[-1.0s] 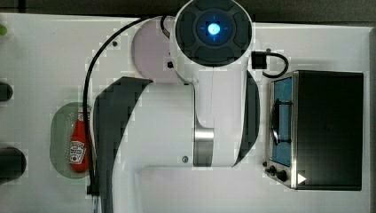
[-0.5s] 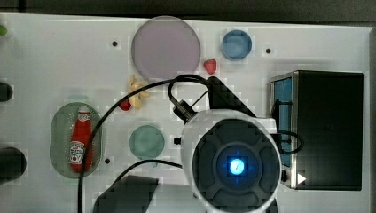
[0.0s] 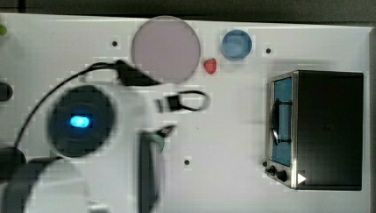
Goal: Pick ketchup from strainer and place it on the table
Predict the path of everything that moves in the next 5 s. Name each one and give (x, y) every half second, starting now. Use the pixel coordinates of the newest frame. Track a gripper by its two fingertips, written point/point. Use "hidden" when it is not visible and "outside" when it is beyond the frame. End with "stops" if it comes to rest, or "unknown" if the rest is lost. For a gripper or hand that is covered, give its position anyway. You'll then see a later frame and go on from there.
red ketchup bottle: hidden (82, 141) (82, 141) (82, 141) (82, 141) (81, 141) (75, 137) (54, 118) (78, 94) hidden hidden
gripper: (163, 122)/(130, 102) (84, 133)/(49, 127) (57, 148)/(24, 150) (78, 145)/(49, 145) (86, 151)/(60, 151) (90, 153)/(72, 153) (80, 153)/(62, 151) (47, 142)/(25, 137) (69, 112)/(46, 103) (165, 84)/(146, 71) (215, 92)/(198, 80)

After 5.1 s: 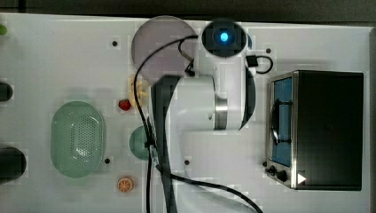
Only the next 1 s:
gripper: (217, 96)/(200, 85) (204, 121)/(187, 112) (203, 128)/(179, 119)

